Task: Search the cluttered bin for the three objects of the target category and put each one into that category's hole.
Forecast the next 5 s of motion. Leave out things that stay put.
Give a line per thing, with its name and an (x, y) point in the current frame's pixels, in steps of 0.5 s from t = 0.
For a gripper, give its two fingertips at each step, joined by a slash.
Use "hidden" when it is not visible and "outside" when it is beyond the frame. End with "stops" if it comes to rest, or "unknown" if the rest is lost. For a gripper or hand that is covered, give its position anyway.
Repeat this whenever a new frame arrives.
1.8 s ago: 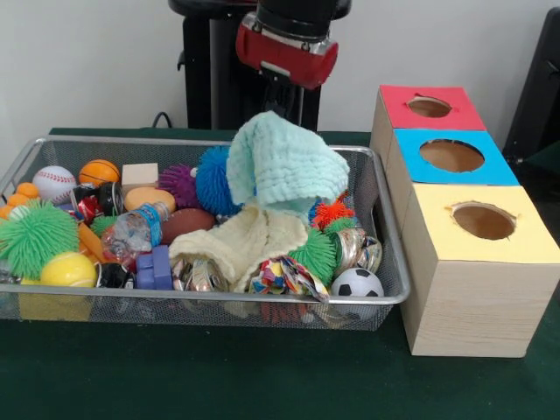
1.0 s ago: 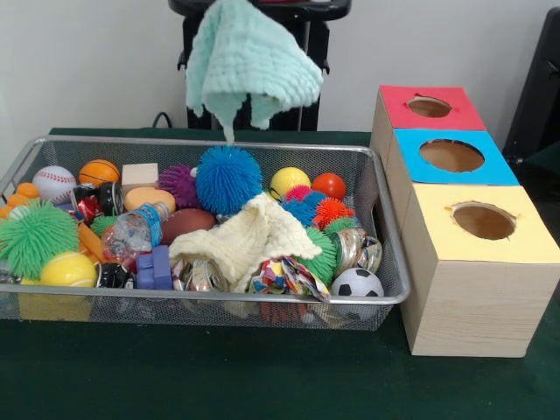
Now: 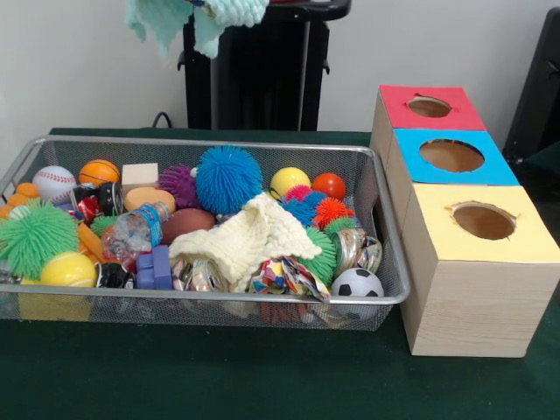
mint green cloth: (194, 3) (218, 10) (235, 23) (263, 39) (297, 51) (291, 145) stops
robot gripper: outside outside outside outside (283, 4)/(296, 8) (279, 9)/(312, 22) (277, 7)/(310, 21) (269, 23)/(304, 39) (272, 52)/(309, 69) (271, 85)/(308, 103) (270, 105)/(307, 121)

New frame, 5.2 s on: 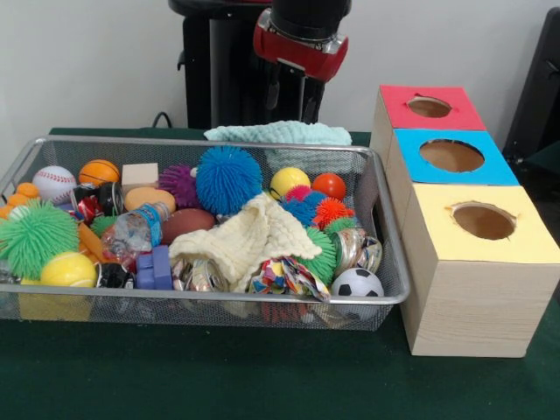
multicoloured patterned fabric: (289, 279) (289, 279) (289, 279) (289, 279) (289, 279) (289, 279) (292, 278) (306, 270) (311, 268) (309, 272) (312, 278)
robot gripper: (270, 108)/(308, 124) (264, 119)/(306, 134) (255, 143)/(304, 159) (224, 179)/(272, 199) (208, 212)/(253, 228) (223, 225)/(267, 239) (246, 236)/(290, 250) (268, 245)/(304, 255) (285, 252)/(300, 255) (285, 248)/(301, 252) (282, 231)/(303, 238)

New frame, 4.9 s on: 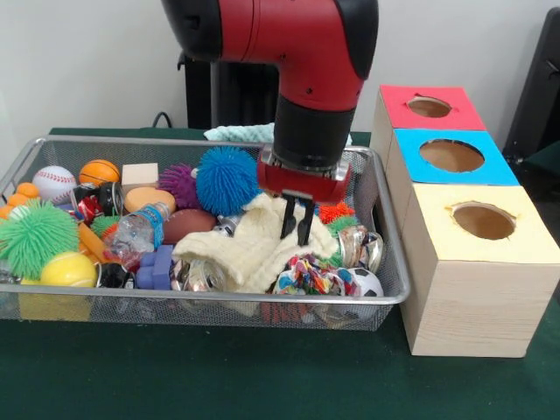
cream cloth: (255, 245) (257, 243) (258, 242) (258, 242) (258, 242) (258, 242) (255, 243) (254, 243) (254, 240) (259, 221) (256, 174)
small blue spiky ball: (299, 217) (299, 217) (299, 217) (299, 217) (299, 217) (299, 217) (299, 217) (298, 216) (297, 207) (304, 175) (299, 103)
robot gripper: (285, 238)/(303, 245) (269, 201)/(305, 210) (260, 179)/(307, 189) (265, 186)/(311, 196) (276, 203)/(322, 212) (286, 219)/(327, 228) (281, 224)/(318, 233) (282, 226)/(301, 226) (277, 215)/(294, 211) (279, 162)/(295, 163) (271, 92)/(285, 95)

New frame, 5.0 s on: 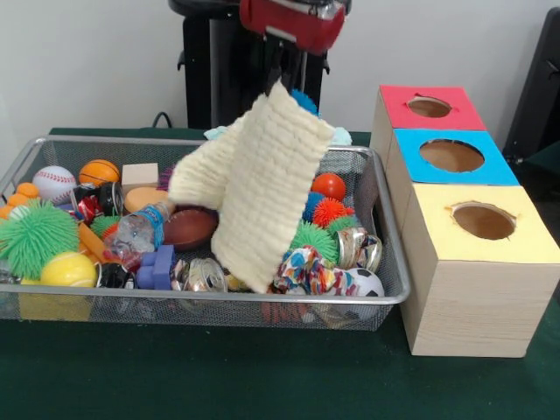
cream cloth: (255, 182) (266, 105) (268, 40) (263, 14) (277, 16) (300, 30) (311, 42) (324, 52) (321, 52) (315, 66) (313, 79)
small blue spiky ball: (298, 109) (308, 44) hidden hidden hidden hidden hidden hidden hidden hidden hidden

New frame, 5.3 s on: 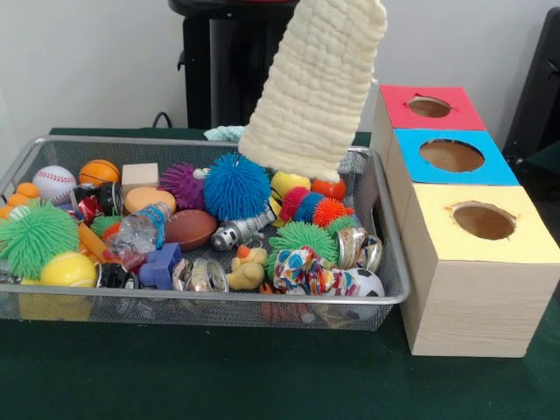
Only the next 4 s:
cream cloth: (313, 86) (300, 134) (292, 174) (287, 195) (275, 221) stops
small blue spiky ball: hidden (338, 51) (329, 107) (320, 151) (306, 209) stops
purple plastic block: (160, 267) (160, 267) (160, 267) (161, 266) (169, 264) (180, 264) stops
crushed silver can: (200, 277) (200, 277) (200, 277) (202, 277) (212, 278) (225, 281) stops
robot gripper: outside (308, 28)/(323, 32) (301, 86)/(317, 90) (297, 108)/(323, 114) (297, 105)/(343, 116) (289, 90)/(335, 101) (262, 69)/(309, 83) (252, 71)/(301, 86) (248, 78)/(297, 93)

